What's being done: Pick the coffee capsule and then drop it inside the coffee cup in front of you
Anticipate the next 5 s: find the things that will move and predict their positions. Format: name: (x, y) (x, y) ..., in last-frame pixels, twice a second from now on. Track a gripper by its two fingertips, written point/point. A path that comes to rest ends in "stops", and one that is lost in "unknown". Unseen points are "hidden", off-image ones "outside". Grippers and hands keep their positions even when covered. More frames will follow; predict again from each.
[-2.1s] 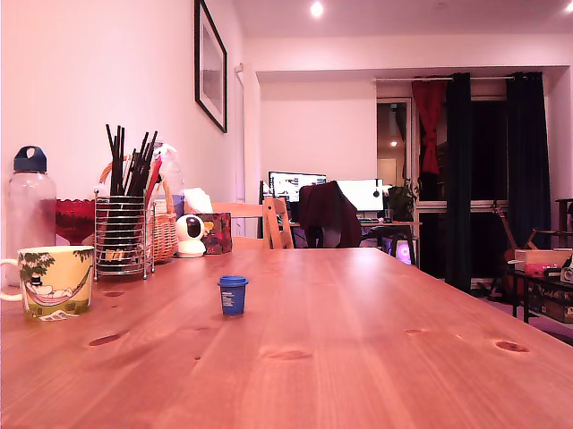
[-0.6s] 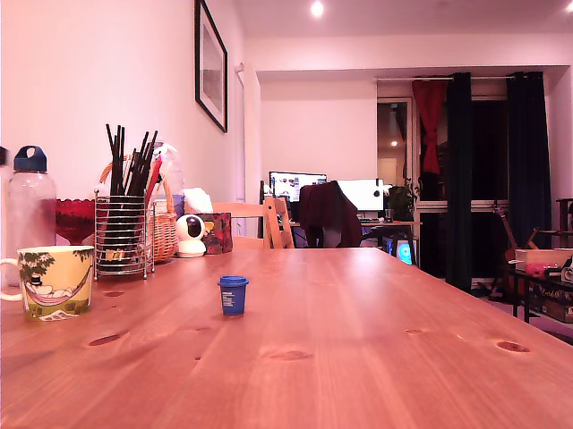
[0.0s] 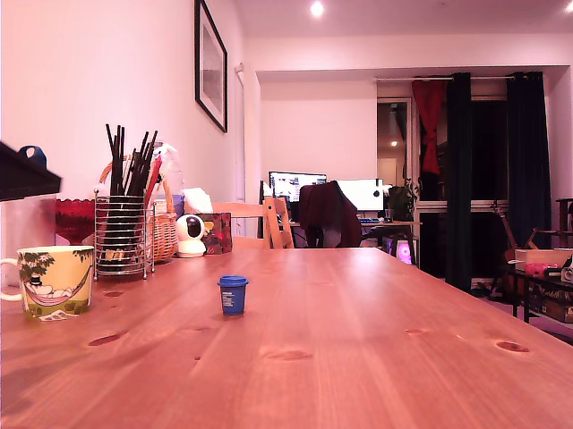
gripper: (15, 195)/(46, 188) (30, 219)/(82, 213) (51, 251)/(102, 249) (116, 280)/(162, 282) (162, 282)/(205, 284) (180, 293)/(222, 295) (202, 307)/(242, 309) (218, 304)/(257, 305) (221, 307)/(255, 308) (230, 307)/(244, 307) (222, 299)/(237, 299)

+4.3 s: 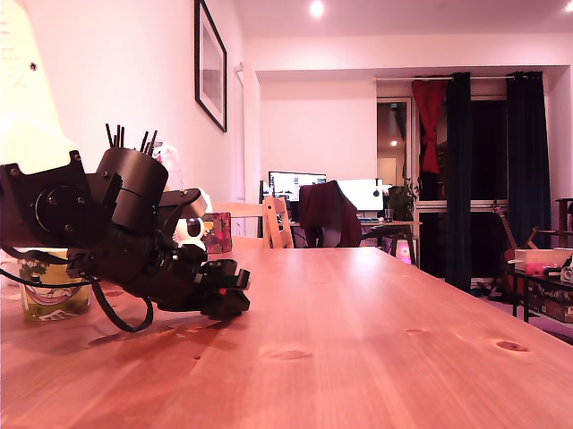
blue coffee capsule: hidden hidden hidden (186, 229) (150, 209) (105, 189) (60, 178) (44, 179) (43, 185) (46, 191) (50, 198)
gripper: (229, 307)/(246, 308) (228, 307)/(242, 308) (212, 274)/(227, 273) (186, 251)/(201, 249) (162, 225)/(178, 223) (107, 194)/(124, 191) (48, 192)/(67, 190) (41, 194)/(60, 192) (30, 206)/(51, 204) (36, 199)/(55, 197) (40, 224)/(59, 223)

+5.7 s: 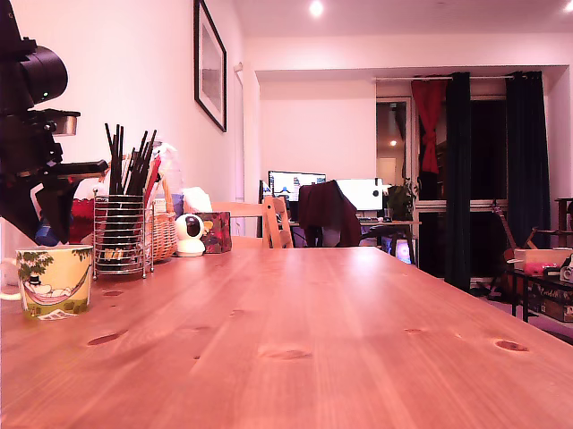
gripper: (38, 244)/(58, 243) (39, 244)/(58, 243) (38, 244)/(59, 243) (24, 248)/(78, 244) (44, 179)/(63, 176) (34, 173)/(34, 173) (48, 171)/(48, 171) (74, 185)/(75, 184) (82, 174)/(83, 173) (87, 179)/(87, 179) (74, 181)/(83, 179)

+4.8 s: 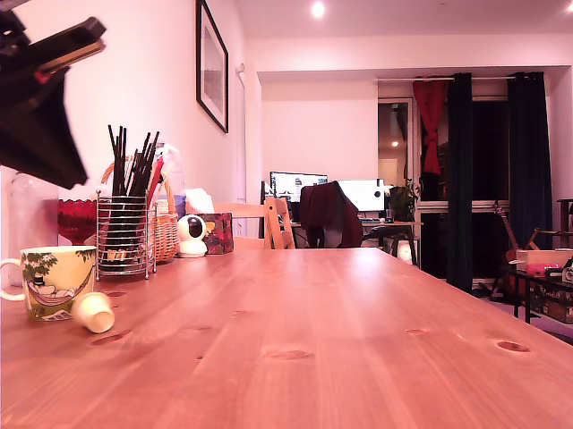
cream coffee capsule: (93, 312) (98, 311) (89, 313) (92, 312) (92, 312) (87, 313) (88, 313) (90, 312) (99, 310) (107, 308) (109, 308)
gripper: (74, 182)/(82, 179) (53, 186)/(62, 184) outside outside (13, 202)/(73, 188) (46, 233)/(96, 218) (49, 256)/(97, 238) (56, 291)/(103, 266) (78, 301)/(122, 277) (90, 313)/(134, 292) (95, 320)/(138, 300)

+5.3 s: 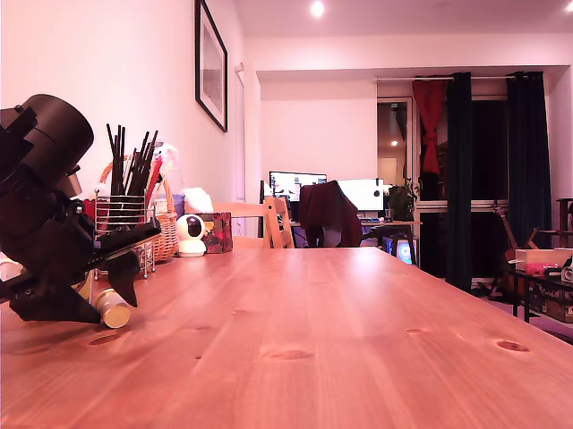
cream coffee capsule: (112, 307) (120, 307) (128, 281) (135, 254) (107, 226) (58, 217) (29, 216) (22, 213) (32, 208) (46, 203) (47, 212)
gripper: (98, 319)/(131, 304) (106, 317)/(126, 307) (123, 317)/(143, 309) (125, 262)/(144, 258) (104, 218)/(121, 216) (35, 222)/(55, 219) (11, 221)/(32, 219) (2, 222)/(24, 220) (7, 187)/(29, 184) (27, 205)/(47, 203) (38, 229)/(58, 228)

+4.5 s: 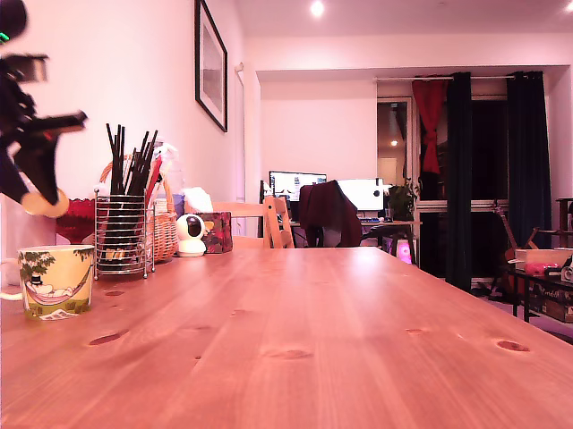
cream coffee capsule: (46, 203) (47, 212) (47, 221) (48, 230) hidden hidden hidden hidden hidden hidden hidden
gripper: (27, 205)/(47, 203) (38, 229)/(58, 228) (34, 233)/(54, 232) (32, 233)/(52, 231) (24, 226)/(65, 222) (47, 203)/(71, 201) (47, 96)/(48, 96) (15, 62)/(15, 61) outside outside outside

